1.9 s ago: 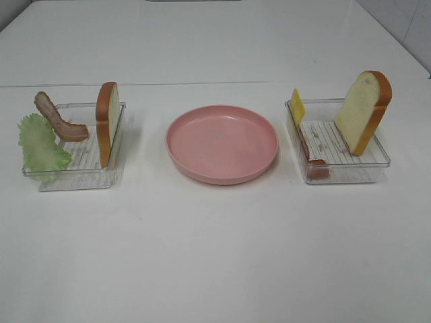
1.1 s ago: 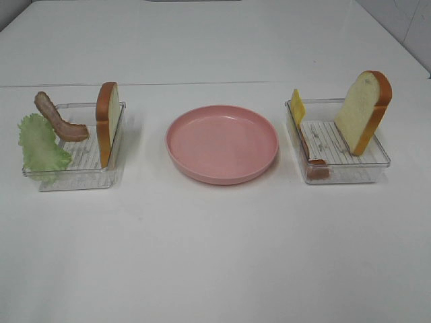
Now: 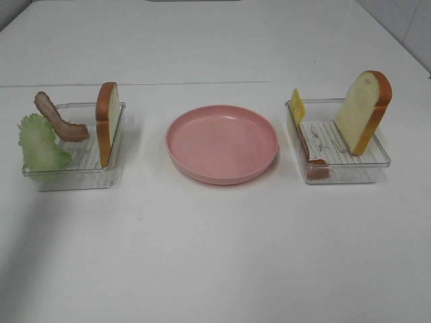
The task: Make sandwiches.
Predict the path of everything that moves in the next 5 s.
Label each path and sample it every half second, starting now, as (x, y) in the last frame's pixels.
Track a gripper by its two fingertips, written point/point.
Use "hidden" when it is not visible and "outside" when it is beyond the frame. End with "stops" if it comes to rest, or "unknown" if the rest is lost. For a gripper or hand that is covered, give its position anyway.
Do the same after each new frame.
white bread slice: (108, 124) (108, 124) (108, 124) (107, 117) (104, 97) (101, 77) (114, 45) (171, 51) (229, 102) (243, 122) (235, 133)
left gripper: outside outside (33, 82)/(105, 81) (60, 94)/(121, 95) (70, 76)/(113, 77) (79, 58)/(105, 60) (98, 26)/(113, 27) (151, 34)/(167, 33) (211, 89)/(225, 88) (223, 111)/(236, 109) (205, 126)/(242, 116)

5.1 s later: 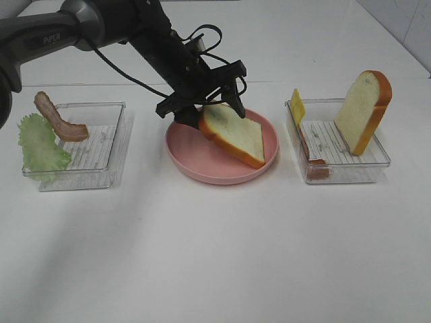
white bread slice: (232, 135) (220, 145) stops
left gripper: (200, 129)/(243, 117) (172, 115)/(227, 104) (160, 63)/(218, 62) (108, 18)/(174, 20) (31, 48)/(78, 46) (0, 85)/(25, 80) (0, 113)/(27, 108) (0, 132)/(45, 128) (4, 147)/(57, 143) (30, 145)/(34, 145) (36, 143)/(40, 142)

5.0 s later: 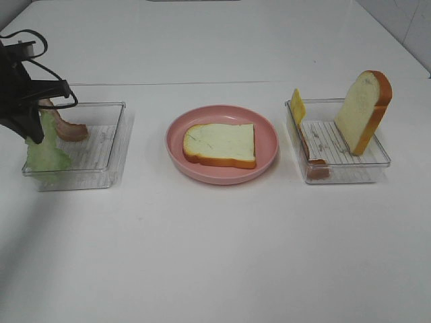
green lettuce leaf: (46, 145) (98, 99) (180, 42) (249, 75) (249, 124) (235, 133) (228, 134) (223, 139) stops
left gripper: (36, 143)/(40, 142) (86, 94)/(91, 94) (169, 43)/(174, 42) (239, 76)/(244, 75) (241, 123)/(246, 122) (221, 134)/(225, 133) (208, 135)/(221, 134) (189, 132)/(235, 129) (174, 104)/(228, 106) (161, 46)/(221, 46) (98, 31)/(164, 30)

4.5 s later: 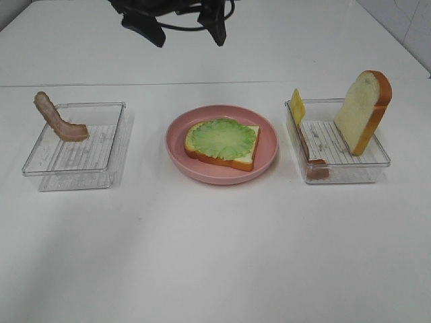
brown bacon strip: (59, 120) (59, 120) (59, 120) (59, 120) (59, 120) (59, 120) (59, 120) (60, 121) (61, 121) (69, 104) (99, 70)
left gripper: (161, 46)/(221, 46) (98, 31)/(164, 30) (35, 16)/(106, 15) (4, 41)/(49, 37) (0, 69)/(44, 64) (5, 94)/(63, 90) (15, 108)/(72, 104) (33, 114)/(68, 112) (50, 113)/(55, 113) (58, 95)/(62, 94) (91, 57)/(96, 56)

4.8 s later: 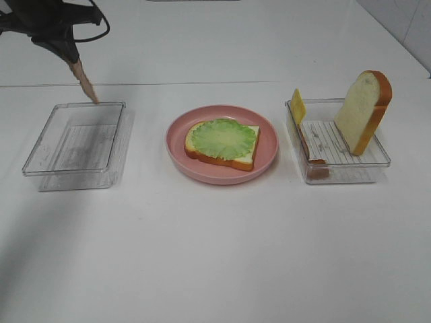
brown bacon strip: (81, 75) (137, 61) (193, 46) (242, 44) (262, 85) (250, 127) (229, 127) (225, 132) (220, 137) (218, 141) (218, 141)
left gripper: (71, 63)/(76, 62) (130, 46)/(134, 45) (188, 30)/(192, 29) (238, 27)/(243, 26) (259, 68)/(263, 67) (244, 112)/(249, 111) (208, 111)/(218, 111) (185, 100)/(210, 102) (161, 90)/(203, 93) (124, 80)/(174, 83) (50, 72)/(88, 70)

